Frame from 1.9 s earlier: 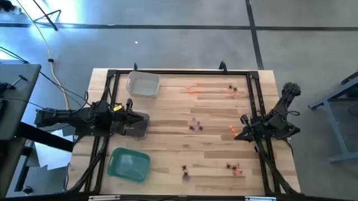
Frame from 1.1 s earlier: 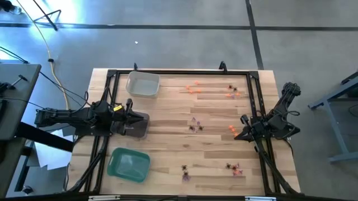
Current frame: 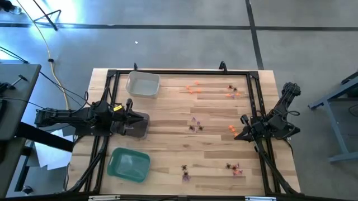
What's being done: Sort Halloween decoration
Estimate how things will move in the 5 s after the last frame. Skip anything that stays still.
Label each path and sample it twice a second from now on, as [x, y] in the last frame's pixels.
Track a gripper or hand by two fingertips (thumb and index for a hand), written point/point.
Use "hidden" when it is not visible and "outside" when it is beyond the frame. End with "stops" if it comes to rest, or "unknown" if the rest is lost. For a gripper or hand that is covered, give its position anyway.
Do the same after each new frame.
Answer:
robot's left gripper: [144, 119]/[143, 120] [144, 116]/[144, 117] [144, 107]/[144, 108] [143, 106]/[144, 107] [143, 105]/[143, 105] [143, 105]/[143, 106] [143, 107]/[143, 108] [143, 107]/[143, 107] [142, 105]/[142, 106] [143, 110]/[142, 110] [145, 110]/[146, 110]

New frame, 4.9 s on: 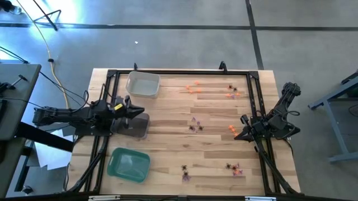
human hand: outside outside outside outside outside outside outside outside [258, 13]/[261, 16] [174, 21]/[178, 24] [113, 26]/[117, 29]
robot's left gripper: [145, 110]/[145, 110] [154, 111]/[154, 114] [174, 116]/[174, 122] [187, 119]/[188, 125] [194, 113]/[195, 118] [193, 114]/[194, 119] [193, 115]/[195, 120] [193, 116]/[195, 121] stops

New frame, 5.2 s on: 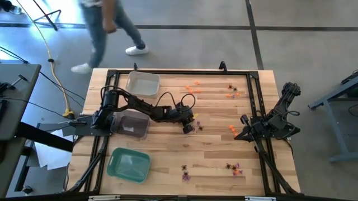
human hand: [105, 30]/[109, 32] [1, 38]/[5, 41] [45, 27]/[49, 28] outside outside outside outside outside outside outside outside
robot's left gripper: [193, 118]/[193, 120] [192, 113]/[193, 115] [171, 108]/[172, 110] [142, 111]/[144, 113] [133, 118]/[134, 119] [136, 117]/[141, 121] [169, 118]/[171, 124] [188, 123]/[189, 129] [196, 124]/[197, 129] [194, 127]/[195, 132] [194, 128]/[195, 133]

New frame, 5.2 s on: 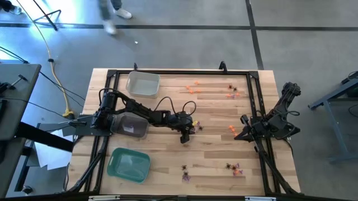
purple toy spider: [196, 130] [196, 130] [196, 129] [196, 128] [190, 126] [181, 124] hidden hidden hidden hidden [132, 127]
robot's left gripper: [194, 128]/[195, 133] [194, 130]/[195, 131] [195, 130]/[195, 130] [195, 130]/[195, 130] [195, 128]/[195, 128] [181, 121]/[181, 121] [148, 115]/[148, 115] [132, 118]/[133, 119] [139, 116]/[140, 118] [169, 118]/[170, 120] [191, 122]/[191, 126]

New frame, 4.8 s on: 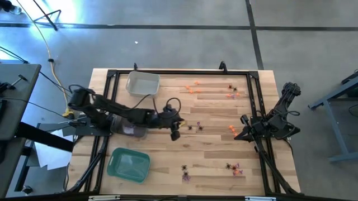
robot's left gripper: [185, 121]/[186, 124] [198, 123]/[199, 128] [201, 121]/[202, 125] [197, 119]/[199, 123] [197, 120]/[198, 122] [198, 121]/[198, 121] [199, 122]/[199, 122] [200, 122]/[200, 122] [189, 120]/[189, 120] [160, 116]/[160, 116] [137, 118]/[138, 118]

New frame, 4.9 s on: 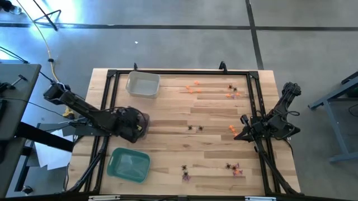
black toy spider: [190, 127] [190, 127] [190, 127] [190, 127] [190, 127] [190, 127] [190, 128] [190, 128] [189, 129] [177, 130] hidden
robot's left gripper: [140, 118]/[140, 118] [137, 118]/[140, 120] [158, 115]/[160, 118] [180, 119]/[181, 122] [189, 123]/[190, 127] [189, 125]/[190, 128] [190, 127]/[191, 130] [190, 128]/[191, 129] [191, 128]/[191, 128] [183, 126]/[183, 126] [147, 147]/[147, 147]

